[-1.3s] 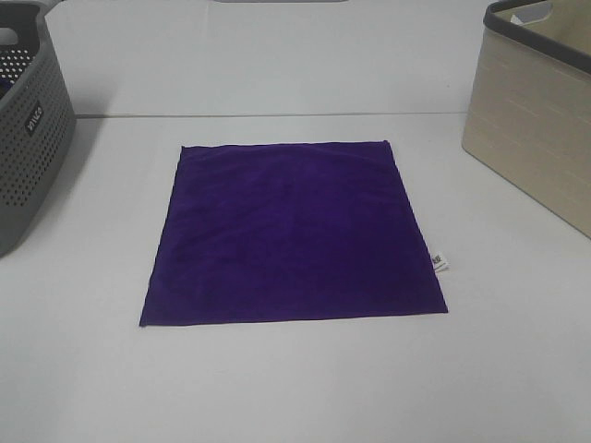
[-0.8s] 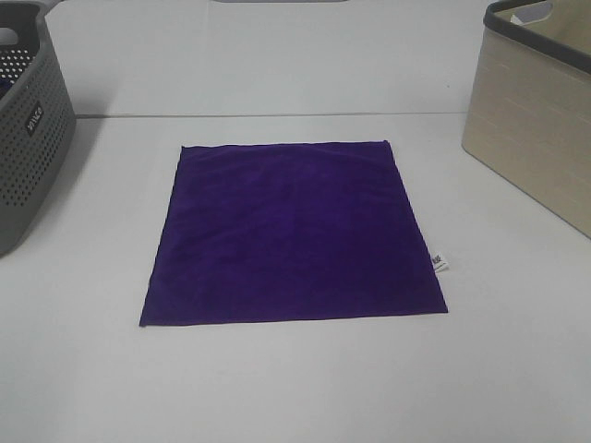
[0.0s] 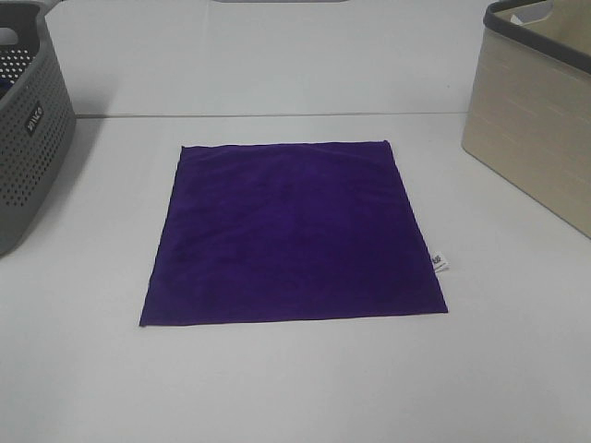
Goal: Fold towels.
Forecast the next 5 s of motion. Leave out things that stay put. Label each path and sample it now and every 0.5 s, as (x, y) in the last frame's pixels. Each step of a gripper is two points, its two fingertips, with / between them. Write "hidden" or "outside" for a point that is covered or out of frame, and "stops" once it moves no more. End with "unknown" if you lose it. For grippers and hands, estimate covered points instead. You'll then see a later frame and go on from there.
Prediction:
left gripper: outside outside outside outside outside outside outside outside (142, 267)/(90, 281) (144, 271)/(92, 288) (146, 277)/(94, 295)
right gripper: outside outside outside outside outside outside (579, 208)/(589, 245) (541, 206)/(565, 242) (490, 203)/(528, 239) (461, 227)/(505, 262) (435, 256)/(483, 290)

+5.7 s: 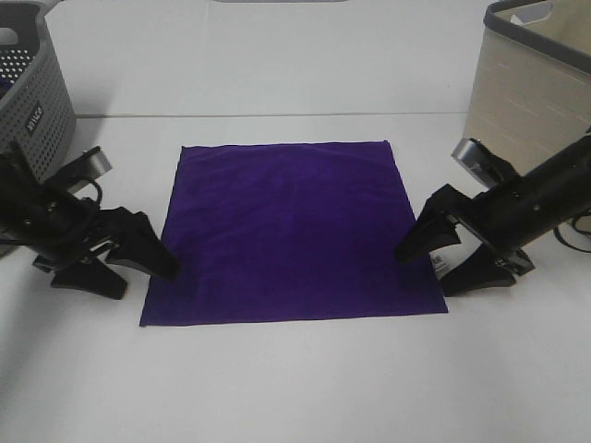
purple towel: (291, 235) (295, 235) (288, 239) (288, 195) (290, 166) (285, 168) (284, 174) (284, 174) (284, 174) (284, 174) (300, 172)
left gripper: (175, 271)/(124, 291) (240, 287)/(228, 292) (204, 304)/(197, 306) (205, 206)/(198, 209) (210, 151)/(203, 154) (205, 149)/(197, 151) (223, 160)/(190, 159) (188, 144)/(133, 143) (180, 156)/(138, 179) (210, 161)/(169, 186) (225, 174)/(210, 184)
right gripper: (398, 256)/(443, 289) (375, 289)/(390, 291) (384, 292)/(393, 293) (380, 196)/(387, 198) (366, 122)/(373, 124) (359, 146)/(367, 146) (349, 156)/(381, 158) (363, 133)/(414, 131) (370, 114)/(425, 115) (372, 117)/(427, 119) (372, 119)/(427, 120)

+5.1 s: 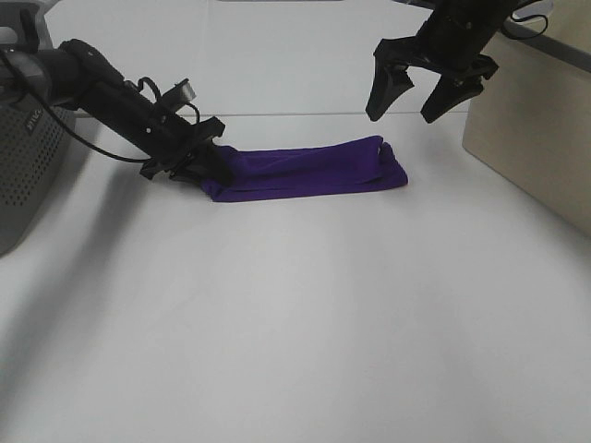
purple towel: (304, 172) (290, 161) (290, 157) (309, 162) (313, 163) stops
left gripper: (229, 178)/(221, 183) (241, 138)/(233, 143) (276, 122)/(261, 126) (348, 141)/(314, 143) (315, 104)/(277, 104) (238, 86)/(196, 83) (202, 93)/(157, 87) (200, 94)/(156, 87) (195, 80)/(150, 73) outside outside
right gripper: (372, 119)/(428, 121) (374, 111)/(430, 113) (376, 98)/(433, 102) (377, 79)/(435, 83) (379, 63)/(435, 64) (351, 76)/(398, 71) (327, 138)/(362, 128) (332, 175)/(362, 163) (338, 126)/(354, 121) outside outside

